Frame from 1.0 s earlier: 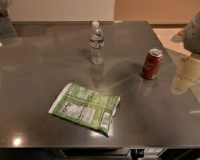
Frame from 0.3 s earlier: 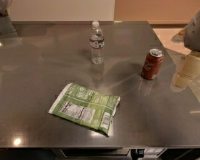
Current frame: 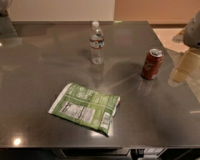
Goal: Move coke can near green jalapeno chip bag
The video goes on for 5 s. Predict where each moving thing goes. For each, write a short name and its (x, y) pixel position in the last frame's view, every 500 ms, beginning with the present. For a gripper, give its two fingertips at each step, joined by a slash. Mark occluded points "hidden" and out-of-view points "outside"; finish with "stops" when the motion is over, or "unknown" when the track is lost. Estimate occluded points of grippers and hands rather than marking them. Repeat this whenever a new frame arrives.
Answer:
red coke can: (152, 64) (152, 64) (152, 64) (152, 64) (152, 64) (151, 65) (149, 65) (146, 67) (140, 71) (135, 77) (132, 82)
robot gripper with beige fingers: (172, 84)/(173, 40) (168, 79)/(172, 40) (162, 76)/(169, 41) (156, 74)/(165, 42) (152, 74)/(162, 44) (150, 72)/(158, 48) (147, 69)/(154, 51) (144, 69)/(149, 54) (137, 73)/(142, 58) (134, 80)/(137, 63) (130, 87)/(133, 67)

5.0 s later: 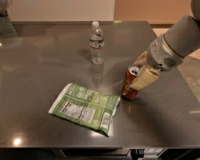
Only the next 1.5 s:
robot gripper with beige fingers: (130, 87)/(133, 67) (133, 94)/(134, 64) (135, 101)/(134, 62) (137, 105)/(134, 60)

